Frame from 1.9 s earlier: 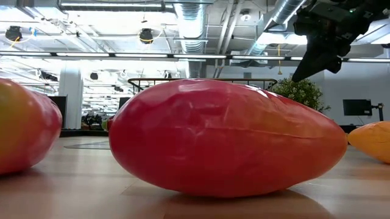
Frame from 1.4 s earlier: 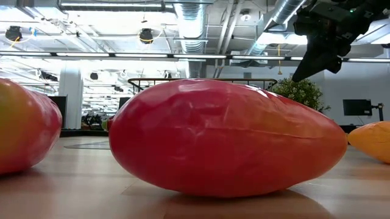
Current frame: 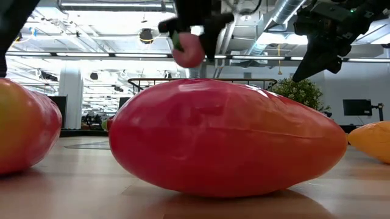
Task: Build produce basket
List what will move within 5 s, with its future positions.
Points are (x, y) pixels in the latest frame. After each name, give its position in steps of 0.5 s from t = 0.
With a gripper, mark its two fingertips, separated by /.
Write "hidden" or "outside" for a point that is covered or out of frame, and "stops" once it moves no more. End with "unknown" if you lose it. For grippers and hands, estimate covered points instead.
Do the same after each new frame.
pink peach: (188, 50) (196, 77) (197, 86) hidden hidden hidden hidden hidden hidden hidden hidden
robot's left gripper: (192, 60)/(210, 62) (192, 87)/(212, 87) (192, 96)/(213, 94) (191, 96)/(214, 95) (196, 91)/(220, 88) (224, 68)/(251, 49) (223, 31)/outside (210, 38)/outside (216, 56)/outside (219, 98)/(278, 39) (187, 152)/(231, 141)
robot's right gripper: (296, 78)/(296, 78) (296, 78)/(296, 78) (296, 78)/(296, 78) (296, 78)/(296, 78) (296, 78)/(296, 78) (326, 85)/(326, 86) (387, 83)/(387, 83) outside outside stops

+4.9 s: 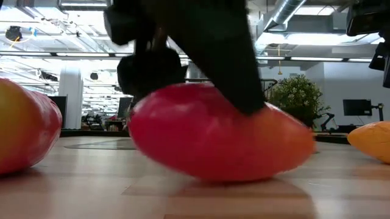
red-orange mango: (221, 133) (238, 130) (229, 86) (196, 79) (170, 76) (167, 87) (163, 97) (162, 101) (161, 104) stops
robot's left gripper: (201, 140)/(253, 116) (180, 153)/(213, 149) (184, 113)/(227, 89) (179, 70)/(207, 59) (154, 81)/(177, 80) (150, 87)/(175, 86) (151, 89)/(178, 88) (158, 82)/(188, 78) (130, 49)/(166, 29) outside/(41, 26) outside/(43, 102)
robot's right gripper: outside (385, 83)/(385, 84) (384, 83)/(384, 84) (373, 84)/(373, 84) stops

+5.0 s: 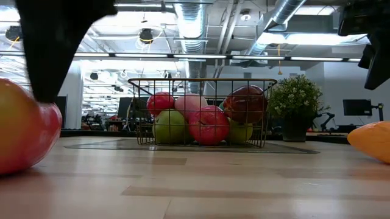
red-yellow mango: (11, 126) (24, 128) (93, 92) (163, 56) (188, 54) (179, 72) (173, 84) (172, 91) (171, 96) stops
robot's left gripper: outside/(43, 102) outside/(75, 116) (14, 113)/(75, 113) (149, 50)/(181, 45) (193, 49)/(204, 47) (173, 73)/(175, 74) (172, 75)/(173, 76) (171, 67)/(172, 66) (128, 25)/(146, 8) outside outside

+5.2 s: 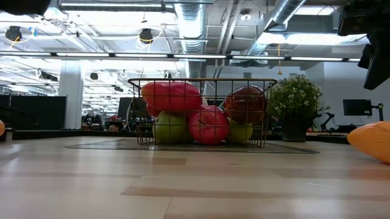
orange oval fruit: (0, 128) (7, 130) (100, 96) (193, 63) (220, 72) (218, 95) stops
orange oval fruit: (383, 142) (383, 142) (383, 142) (383, 142) (383, 142) (383, 142) (383, 142) (383, 142) (364, 141) (289, 141) (287, 141)
robot's left gripper: outside outside (62, 103)/(87, 101) (202, 60)/(220, 54) (207, 60)/(226, 54) (211, 78)/(238, 69) (245, 39)/(270, 18) (301, 44)/(343, 6) (224, 39)/(278, 5) (183, 40)/(234, 13) (236, 46)/(284, 17)
robot's right gripper: (370, 85)/(370, 85) (370, 85)/(370, 85) (369, 85)/(369, 85) (369, 84)/(369, 85) (367, 84)/(366, 84) (366, 84)/(366, 84) (384, 85)/(384, 85) outside outside (294, 93)/(294, 94) (375, 42)/(376, 44)

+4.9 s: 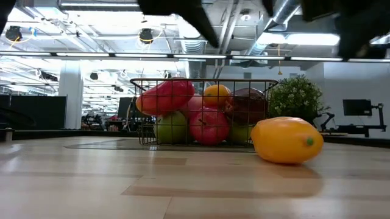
orange oval fruit: (287, 141) (287, 141) (287, 141) (287, 140) (289, 138) (273, 136) (274, 76) (241, 13) (203, 41) (197, 75) (193, 94)
robot's left gripper: (220, 47)/(268, 19) (241, 64)/(282, 43) (255, 102)/(297, 80) (255, 114)/(305, 87) (259, 154)/(319, 129) (257, 160)/(297, 146) (285, 101)/(326, 78) (216, 18)/(233, 8) (195, 48)/(199, 49) (192, 82)/(192, 84) (183, 97)/(184, 99)
robot's right gripper: (347, 52)/(348, 54) outside outside outside outside outside outside stops

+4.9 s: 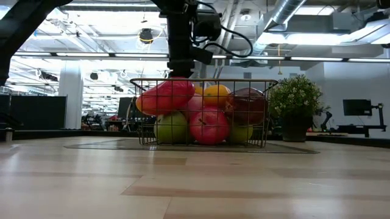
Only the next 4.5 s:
bunch of red grapes: hidden hidden hidden hidden hidden (336, 144) (273, 141) stops
robot's left gripper: (182, 97)/(182, 99) (183, 96)/(185, 100) (192, 68)/(200, 62) (246, 24)/outside (262, 31)/outside (253, 32)/outside (220, 60)/(254, 31) (236, 75)/(284, 38) (249, 97)/(306, 66) (238, 163)/(299, 163)
robot's right gripper: outside outside outside outside outside outside (336, 65)/(336, 67) outside outside outside

